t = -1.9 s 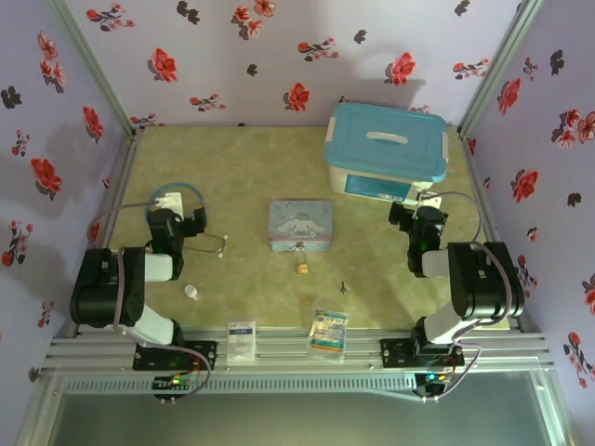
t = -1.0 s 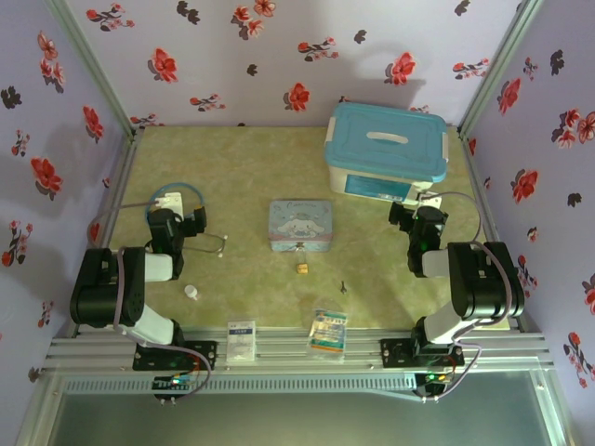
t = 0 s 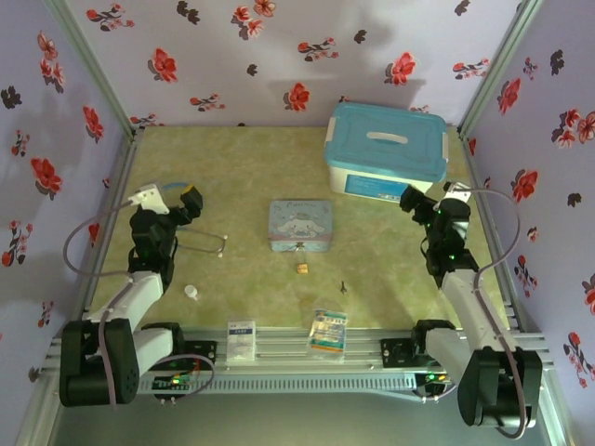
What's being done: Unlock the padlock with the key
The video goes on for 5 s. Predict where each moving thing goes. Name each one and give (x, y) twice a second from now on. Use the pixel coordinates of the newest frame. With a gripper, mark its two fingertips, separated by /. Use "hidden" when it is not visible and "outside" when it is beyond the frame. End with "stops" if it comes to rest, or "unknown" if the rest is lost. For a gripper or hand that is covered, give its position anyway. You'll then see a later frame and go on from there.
robot's left gripper: (161, 195)/(191, 186) (229, 214)/(253, 210) (271, 251)/(297, 254) (277, 251)/(304, 255) (276, 249)/(304, 252) (278, 246)/(305, 248) (284, 247)/(308, 244) (300, 259)/(313, 244) (316, 261)/(318, 238) (322, 254)/(321, 237) (321, 249)/(320, 239)
robot's right gripper: (413, 189)/(443, 203) (369, 238)/(393, 246) (347, 282)/(363, 283) (343, 291)/(355, 290) (342, 290)/(349, 290) (347, 290)/(347, 290) (348, 282)/(348, 282) (342, 270)/(343, 270) (324, 249)/(324, 249) (312, 252)/(312, 252) (317, 255)/(317, 255)

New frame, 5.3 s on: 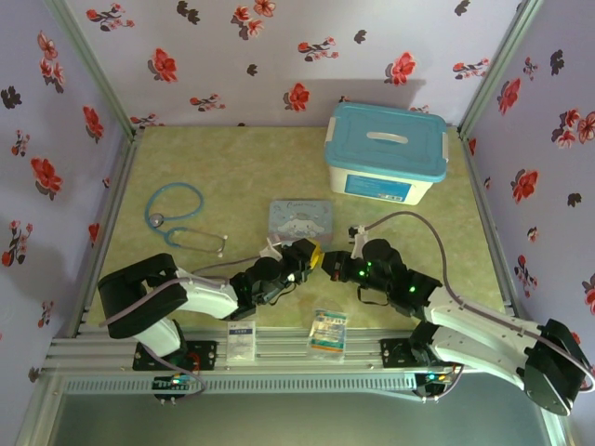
small key: (321, 260) (322, 256) (322, 243) (321, 232) (320, 229) (318, 226) (319, 229) (331, 242) hidden hidden hidden
robot's left gripper: (318, 247)/(318, 242) (320, 243)/(320, 243) (316, 228)/(316, 228) (319, 216)/(319, 216) (320, 212)/(320, 211) (321, 210)/(321, 210) (316, 214)/(324, 212) (292, 221)/(313, 218) (291, 260)/(310, 259) (293, 264)/(310, 264) (300, 262)/(312, 262)
robot's right gripper: (321, 257)/(321, 257) (325, 258)/(325, 258) (328, 243)/(341, 249) (326, 227)/(326, 229) (318, 232)/(317, 232) (319, 229)/(319, 229) (321, 230)/(321, 230) (332, 247)/(333, 247) (342, 257)/(342, 257) (343, 260)/(343, 260) (345, 261)/(345, 261)

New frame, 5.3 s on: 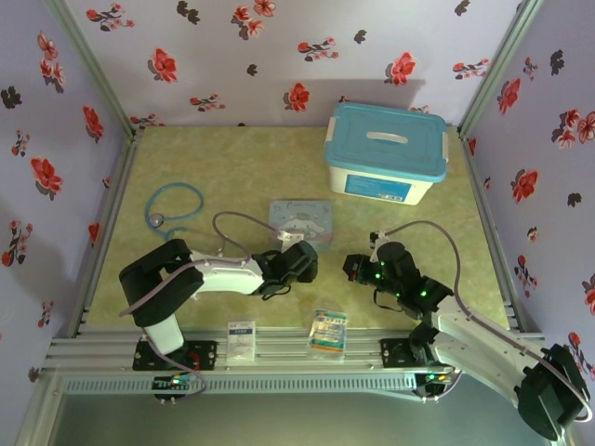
small key: hidden hidden hidden (331, 268) (325, 260) (319, 252) stops
brass padlock: hidden hidden hidden (309, 255) (309, 248) (309, 241) stops
blue cartoon tin box: (300, 226) (301, 224) (303, 224) (303, 221) (302, 218) (301, 215) stops
robot's left gripper: (299, 263)/(312, 263) (305, 261)/(311, 261) (308, 262)/(311, 261) (310, 254)/(312, 252) (310, 246)/(311, 244) (311, 242)/(313, 240) stops
robot's right gripper: (344, 260)/(344, 260) (345, 262)/(345, 262) (335, 269)/(335, 269) (329, 268)/(329, 268) (323, 260)/(323, 260) (321, 256)/(321, 256) stops

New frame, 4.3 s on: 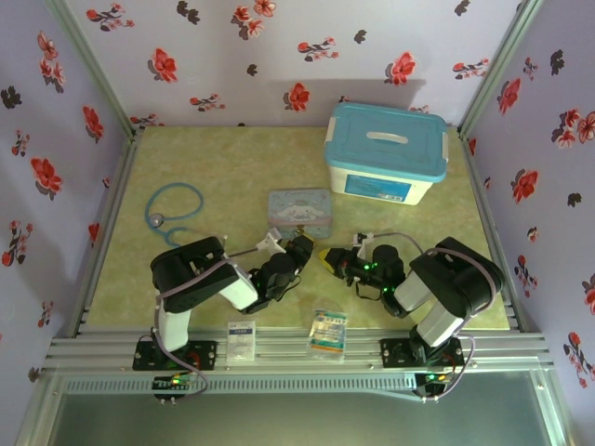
robot's right gripper: (320, 255)/(320, 255) (320, 257)/(320, 257) (319, 256)/(319, 256) (319, 254)/(319, 254) (322, 253)/(322, 253) (322, 253)/(322, 253) (317, 251)/(317, 251) (317, 250)/(317, 250) (316, 249)/(316, 249) (330, 249)/(333, 253) (332, 254)/(341, 254)

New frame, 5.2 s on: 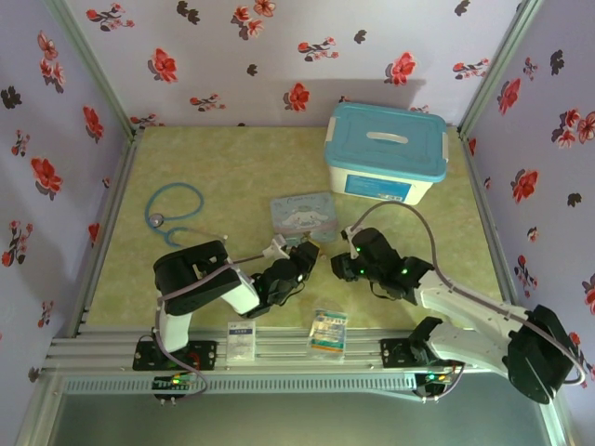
small key: (324, 256) hidden (312, 262) (310, 261) hidden hidden hidden (309, 260) stops
brass padlock: (314, 244) (311, 247) (304, 250) (302, 251) stops
robot's left gripper: (318, 246)/(318, 244) (316, 249)/(317, 247) (308, 251)/(309, 249) (306, 253)/(307, 251) (306, 253)/(307, 251) (304, 252)/(305, 250) (306, 252)/(307, 250) (306, 252)/(306, 250) stops
robot's right gripper: (335, 261)/(345, 257) (322, 269)/(331, 260) (323, 273)/(331, 263) (317, 274)/(323, 265) (313, 265)/(316, 260) (310, 263)/(313, 259) (314, 263)/(314, 263) (312, 264)/(312, 264) (311, 267)/(311, 267) (314, 269)/(325, 265) (314, 277)/(325, 266)

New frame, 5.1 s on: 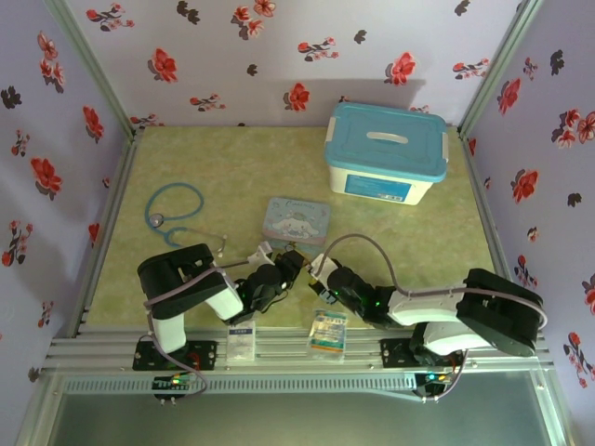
robot's right gripper: (314, 276)/(325, 265) (308, 274)/(316, 262) (305, 268)/(310, 262) (307, 270)/(310, 266) (310, 271)/(314, 266) (309, 266)/(310, 265) (310, 266)/(310, 266) (312, 266)/(312, 266) (312, 268)/(312, 268) (312, 270)/(313, 269) (315, 261)/(322, 258)

